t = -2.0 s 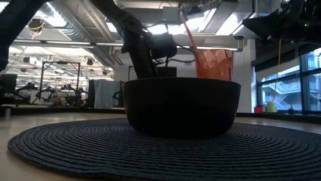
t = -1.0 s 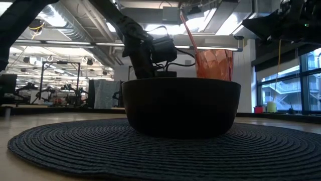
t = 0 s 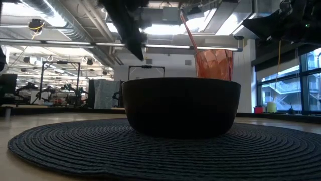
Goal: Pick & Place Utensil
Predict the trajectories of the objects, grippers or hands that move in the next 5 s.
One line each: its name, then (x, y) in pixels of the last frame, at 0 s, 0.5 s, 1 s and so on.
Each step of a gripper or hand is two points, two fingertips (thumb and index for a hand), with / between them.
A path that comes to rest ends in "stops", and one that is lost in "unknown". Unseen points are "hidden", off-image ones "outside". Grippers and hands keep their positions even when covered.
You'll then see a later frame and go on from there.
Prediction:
black box-shaped item: hidden hidden hidden hidden hidden hidden (99, 13) (96, 39) (60, 49) (33, 44) (56, 12)
human hand: outside outside outside outside outside outside (84, 26)/(70, 34) (68, 26)/(54, 90) outside outside outside
robot's left gripper: (143, 59)/(143, 59) (136, 50)/(136, 50) (149, 70)/(149, 70) (161, 93)/(161, 93) (167, 96)/(167, 96) (163, 96)/(162, 98) (167, 107)/(164, 109) (158, 113)/(156, 113) (148, 116)/(147, 116) (138, 116)/(137, 116) (146, 112)/(144, 112)
robot's right gripper: (243, 20)/(243, 20) (243, 20)/(243, 20) (243, 20)/(243, 20) (243, 21)/(243, 22) (243, 22)/(243, 22) (242, 28)/(242, 28) (242, 25)/(242, 25) (242, 25)/(242, 26) (242, 26)/(242, 27) stops

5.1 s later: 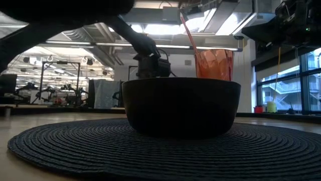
robot's left gripper: (146, 112)/(144, 112) (158, 111)/(157, 112) (162, 102)/(162, 102) (169, 103)/(171, 103) (167, 111)/(168, 112) (165, 112)/(166, 112) (164, 111)/(166, 111) (151, 113)/(153, 114) (142, 115)/(143, 115) (135, 120)/(136, 119) (135, 116)/(135, 116)

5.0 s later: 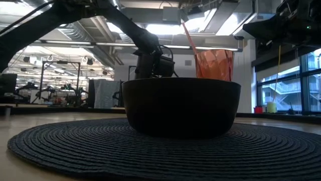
red-handled utensil: hidden hidden (133, 115) (133, 115) (133, 115) (133, 115) (133, 115) (133, 115) (132, 103) (131, 83) (129, 63)
robot's left gripper: (135, 116)/(135, 116) (121, 117)/(121, 117) (123, 96)/(123, 96) (160, 85)/(159, 85) (141, 104)/(140, 103) (141, 108)/(140, 110) (140, 118)/(139, 120) (141, 123)/(141, 123) (139, 108)/(139, 109) (138, 94)/(138, 94) (135, 59)/(135, 59)
robot's right gripper: (243, 24)/(243, 24) (243, 24)/(243, 24) (244, 22)/(244, 23) (244, 20)/(244, 20) (245, 19)/(245, 19) stops

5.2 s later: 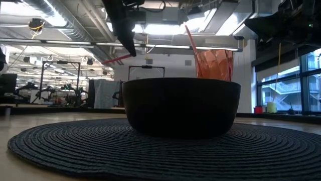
red-handled utensil: (129, 55) (133, 48) (137, 42) (140, 35) (158, 48) (152, 69) (159, 80) (165, 85) (166, 89) (161, 95) (155, 98)
robot's left gripper: (136, 55)/(136, 55) (138, 54)/(138, 54) (146, 43)/(145, 42) (148, 35)/(147, 34) (160, 51)/(159, 51) (154, 71)/(152, 71) (162, 81)/(159, 82) (174, 88)/(171, 89) (173, 94)/(170, 95) (172, 90)/(165, 93) (154, 43)/(148, 45)
robot's right gripper: (245, 19)/(245, 19) (245, 19)/(245, 20) (245, 19)/(245, 20) (245, 19)/(245, 20) (245, 21)/(244, 22) (244, 34)/(243, 35) (243, 25)/(243, 26) stops

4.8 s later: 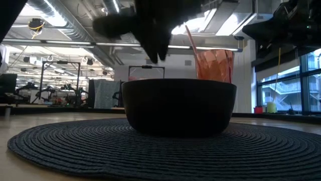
red-handled utensil: (159, 99) (151, 98) stops
robot's left gripper: (161, 61)/(155, 63) (129, 16)/(126, 16) (129, 40)/(129, 40) (134, 79)/(134, 79) (142, 85)/(142, 85) (141, 83)/(141, 83) (141, 84)/(141, 84) (143, 85)/(143, 85) (146, 85)/(146, 85) (166, 87)/(166, 87) (185, 99)/(185, 99)

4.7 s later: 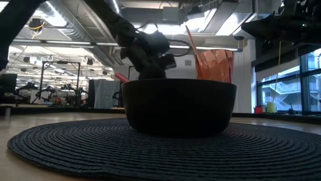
round dark woven placemat: (173, 149) (175, 145) (177, 142) (178, 140) (173, 145) (169, 149) stops
robot's left gripper: (174, 100)/(174, 100) (186, 101)/(186, 101) (180, 117)/(180, 117) (178, 117)/(178, 117) (180, 118)/(180, 118) (187, 105)/(187, 105) (184, 118)/(184, 118) (181, 117)/(181, 117) (189, 109)/(189, 109) (182, 111)/(182, 111) (183, 108)/(184, 110)

